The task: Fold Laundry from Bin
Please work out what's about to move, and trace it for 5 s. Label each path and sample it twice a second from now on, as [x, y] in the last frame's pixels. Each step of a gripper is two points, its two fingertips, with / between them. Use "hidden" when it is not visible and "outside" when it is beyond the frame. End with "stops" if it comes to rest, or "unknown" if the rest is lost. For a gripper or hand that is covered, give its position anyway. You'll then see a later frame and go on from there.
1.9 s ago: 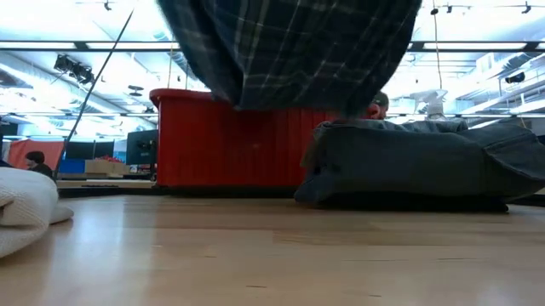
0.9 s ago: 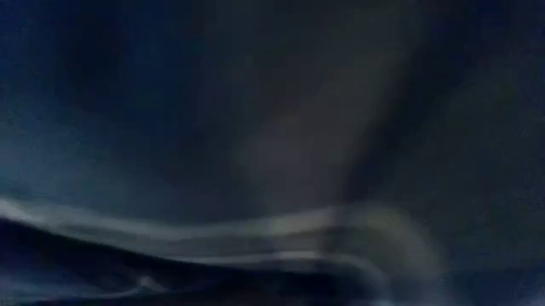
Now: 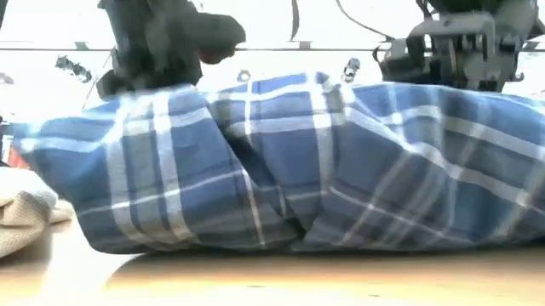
robot's left gripper: [175, 149]/[177, 149] [142, 146]/[158, 145] [159, 126]/[177, 124] [188, 155]/[215, 152] [214, 175]/[238, 169] [223, 198]/[247, 192] [255, 181]/[278, 172] [248, 214]/[269, 209] [255, 213]/[255, 213] [255, 176]/[255, 176] [266, 68]/[266, 68]
robot's right gripper: [425, 174]/[426, 176] [419, 96]/[426, 137] [425, 87]/[448, 121] [402, 59]/[423, 99] [373, 57]/[394, 95] [370, 60]/[391, 98] [374, 56]/[396, 95] [379, 50]/[401, 92] [384, 51]/[402, 88] [382, 50]/[393, 75] [380, 43]/[385, 57]

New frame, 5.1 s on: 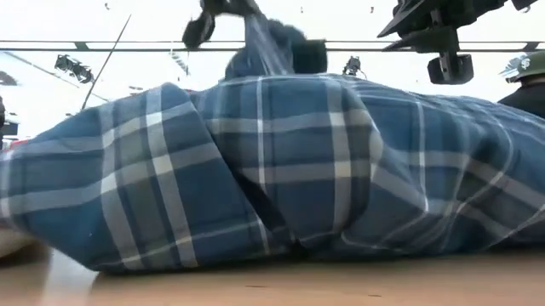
blue plaid garment: [290, 170] [272, 157] [272, 153] [274, 160] [276, 166] [279, 170] [285, 170] [307, 166] [341, 151] [375, 136] [428, 83]
robot's left gripper: [269, 30]/[269, 30] outside [254, 63]/[254, 61] [231, 138]/[234, 118] [140, 80]/[134, 7] [31, 121]/[35, 66] [108, 192]/[153, 136] [179, 218]/[225, 177] [225, 229]/[244, 213] [294, 169]/[296, 166] [353, 84]/[356, 81]
robot's right gripper: [380, 40]/[383, 52] outside outside [286, 53]/[286, 53] [329, 173]/[330, 176] [416, 43]/[430, 83] [480, 113]/[518, 169] [408, 144]/[453, 211] [407, 188]/[434, 233] [416, 194]/[419, 198] [449, 103]/[452, 107]

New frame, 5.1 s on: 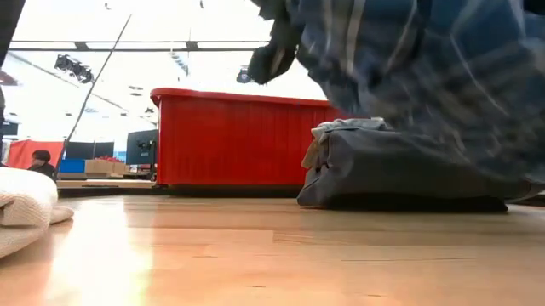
blue plaid garment: [439, 72] [423, 95] [428, 107] [420, 103] [425, 105] [426, 114] [418, 116] [412, 113] [411, 116] [409, 118] [404, 112]
gray trousers: [423, 162] [423, 163] [428, 165] [425, 165] [425, 165] [425, 168] [421, 170] [419, 169] [418, 169] [414, 169] [409, 167]
robot's left gripper: [362, 60]/[365, 56] [341, 94]/[342, 93] [341, 142]/[344, 140] [340, 140]/[343, 138] [346, 136]/[350, 133] [330, 99]/[343, 82] [337, 72]/[350, 55] [337, 47]/[344, 25] [289, 40]/[297, 27] [249, 65]/[255, 56] [251, 93]/[257, 85]
robot's right gripper: [453, 79]/[455, 84] [451, 91]/[453, 93] [453, 131]/[460, 136] [451, 50]/[463, 64] [379, 53]/[387, 65] [375, 127]/[376, 128] [383, 153]/[383, 153] [377, 70]/[377, 84] [375, 78]/[372, 88] [359, 124]/[359, 133] [352, 84]/[358, 89]

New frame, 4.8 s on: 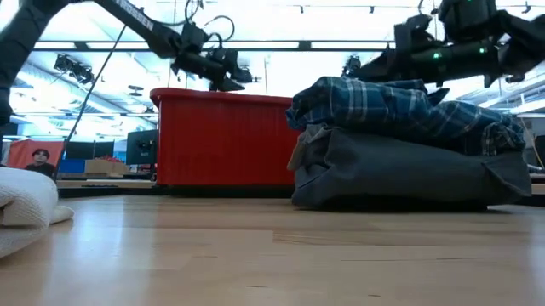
blue plaid garment: [404, 112] [404, 112] [404, 112] [404, 112] [404, 112] [404, 112] [404, 112] [404, 112] [406, 120] [402, 127] [395, 133]
gray trousers: [409, 167] [409, 167] [409, 167] [409, 167] [409, 167] [409, 167] [409, 167] [409, 167] [411, 170] [406, 174] [395, 178]
red plastic bin: [264, 139] [264, 139] [264, 139] [261, 150] [261, 150] [265, 139] stops
robot's left gripper: [247, 86]/[253, 78] [259, 107]/[265, 98] [248, 158]/[254, 150] [234, 188]/[237, 188] [234, 184]/[238, 183] [244, 111]/[252, 102] [294, 65]/[304, 47] [295, 93]/[322, 65] [301, 164]/[335, 137] [318, 186]/[346, 152] [317, 213]/[344, 181]
robot's right gripper: [351, 74]/[354, 84] [362, 53]/[371, 54] [396, 26]/[407, 27] [385, 49]/[396, 50] [369, 68]/[377, 72] [366, 65]/[371, 72] [385, 65]/[390, 78] [454, 92]/[463, 103] [460, 127]/[473, 147] [428, 156]/[457, 186] [413, 178]/[436, 206]

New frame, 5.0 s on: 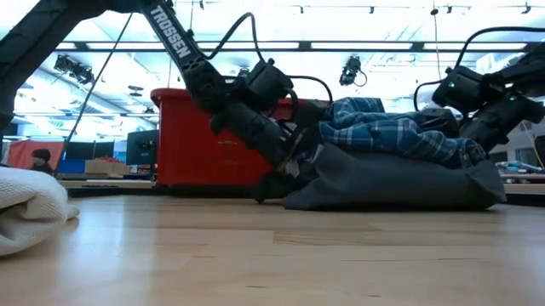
blue plaid garment: [395, 133] [387, 130] [375, 34] [336, 4] hidden [271, 88] hidden hidden hidden hidden hidden
gray trousers: [395, 178] [390, 178] [375, 85] [337, 39] [308, 24] [283, 93] hidden hidden hidden hidden hidden
black garment: [395, 206] [387, 205] [362, 149] [318, 103] [294, 55] hidden hidden hidden hidden hidden hidden
robot's left gripper: [317, 213]/[344, 181] [345, 194]/[356, 179] [334, 93]/[340, 78] [305, 43]/[309, 30] outside [261, 74]/[264, 69] [221, 127]/[232, 120] [209, 106]/[223, 97] [207, 50]/[216, 38] [233, 65]/[236, 60] [222, 126]/[223, 125]
robot's right gripper: [413, 178]/[436, 206] [397, 174]/[404, 185] [376, 88]/[379, 100] [327, 35]/[330, 46] [302, 5]/[304, 14] [283, 75]/[287, 81] [283, 111]/[298, 126] [297, 90]/[310, 104] [327, 68]/[336, 79] [337, 75]/[337, 76] [322, 113]/[322, 113]

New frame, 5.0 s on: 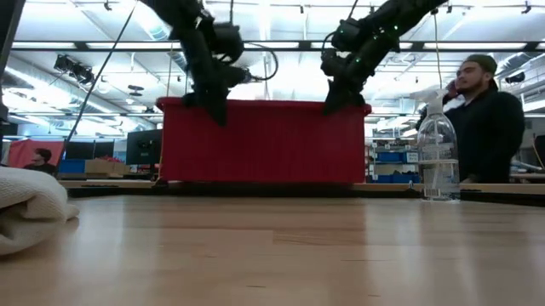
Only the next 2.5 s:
robot's left gripper: [222, 126]/[223, 125] [237, 123]/[238, 123] [239, 103]/[240, 102] [253, 55]/[253, 55] outside outside
robot's right gripper: [322, 113]/[322, 113] [334, 120]/[334, 120] [317, 102]/[318, 103] [309, 46]/[309, 46] outside outside

